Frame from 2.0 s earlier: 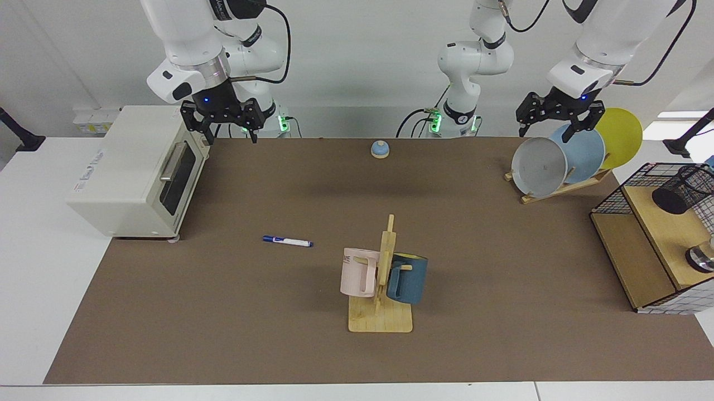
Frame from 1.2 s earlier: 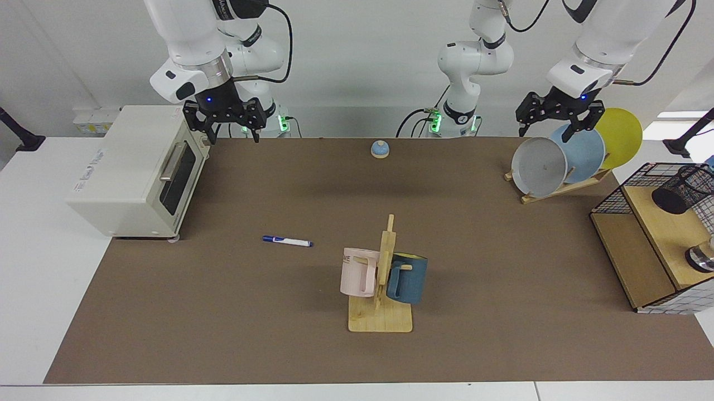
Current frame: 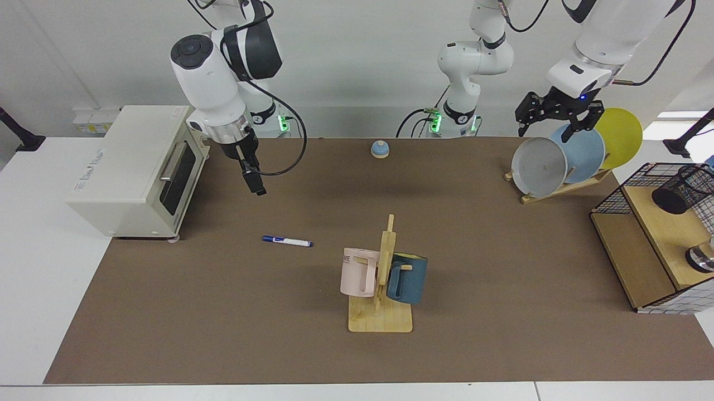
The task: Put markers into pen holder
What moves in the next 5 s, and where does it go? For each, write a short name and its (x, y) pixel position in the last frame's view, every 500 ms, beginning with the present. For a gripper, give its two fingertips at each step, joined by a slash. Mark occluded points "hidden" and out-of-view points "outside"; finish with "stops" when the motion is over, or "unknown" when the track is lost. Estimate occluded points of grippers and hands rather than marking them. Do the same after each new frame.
blue and white marker: (287, 241) (287, 241) (287, 241) (287, 241) (287, 240) (286, 238) (281, 215) (279, 192) (303, 161) (376, 135) (401, 141)
left gripper: (255, 189)/(260, 196) (262, 209)/(265, 216) (271, 230)/(271, 242) (275, 239)/(275, 249) (276, 239)/(276, 245) (276, 237)/(276, 243) (271, 214)/(271, 220) (270, 193)/(270, 198) (294, 162)/(295, 167) (368, 136)/(369, 140) (392, 142)/(393, 147)
right gripper: (521, 136)/(564, 141) (520, 136)/(563, 141) (520, 136)/(563, 141) (519, 136)/(562, 141) (519, 136)/(562, 141) (519, 136)/(562, 141) (519, 134)/(562, 140) (519, 133)/(562, 139) (516, 131)/(559, 140) (508, 126)/(550, 144) (470, 125)/(498, 150)

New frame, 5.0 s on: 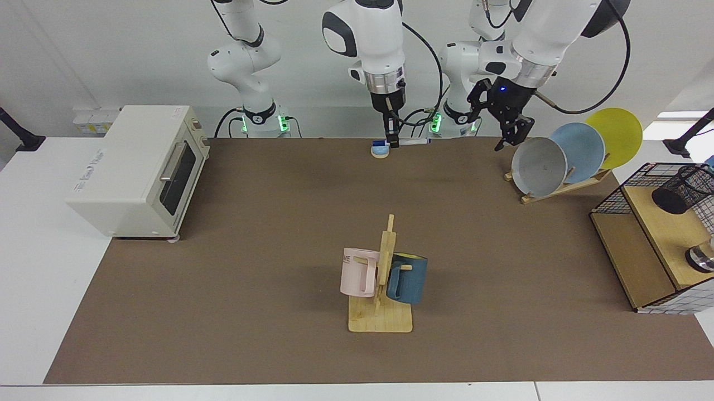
blue and white marker: (402, 141) (407, 139) (408, 142) (408, 144) (409, 145) (409, 147) (411, 149) (415, 152) (426, 155) (503, 161) (583, 157)
left gripper: (393, 143)/(394, 147) (399, 140)/(400, 145) (400, 144)/(401, 149) (400, 146)/(402, 150) (401, 147)/(403, 152) (401, 148)/(404, 153) (402, 149)/(405, 156) (384, 157)/(386, 165) (350, 171)/(347, 180) (303, 165)/(274, 168) (280, 159)/(238, 157)
right gripper: (469, 125)/(496, 150) (434, 132)/(450, 158) (418, 137)/(424, 154) (416, 140)/(418, 152) (416, 143)/(418, 149) (417, 143)/(418, 149) (419, 145)/(420, 151) (424, 147)/(425, 153) (435, 150)/(437, 156) (513, 152)/(516, 157) (596, 143)/(601, 148)

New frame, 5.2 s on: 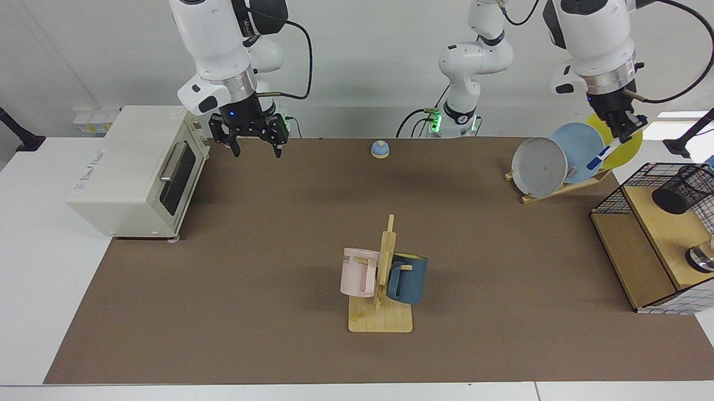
blue and white marker: (604, 154) (664, 150) hidden hidden hidden hidden hidden (705, 183) (693, 189) stops
left gripper: (279, 158)/(236, 157) (261, 159)/(218, 158) (250, 156)/(206, 157) stops
right gripper: (618, 138)/(623, 143) (682, 131)/(687, 136) outside outside outside outside outside outside (705, 181)/(710, 185) (702, 182)/(706, 186) (698, 178)/(708, 190)

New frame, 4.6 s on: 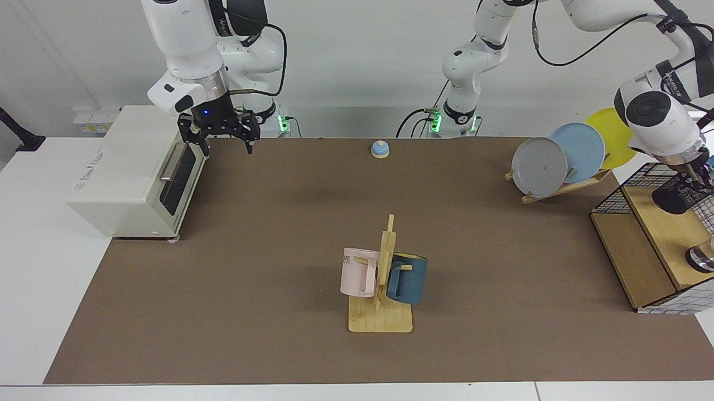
right gripper: (702, 182)/(706, 186) (696, 177)/(709, 191) (701, 173)/(712, 189) (704, 170)/(713, 184) (705, 169)/(713, 183) (705, 169)/(713, 183) (687, 166)/(703, 178) (604, 151)/(635, 164) (532, 138)/(575, 150) stops

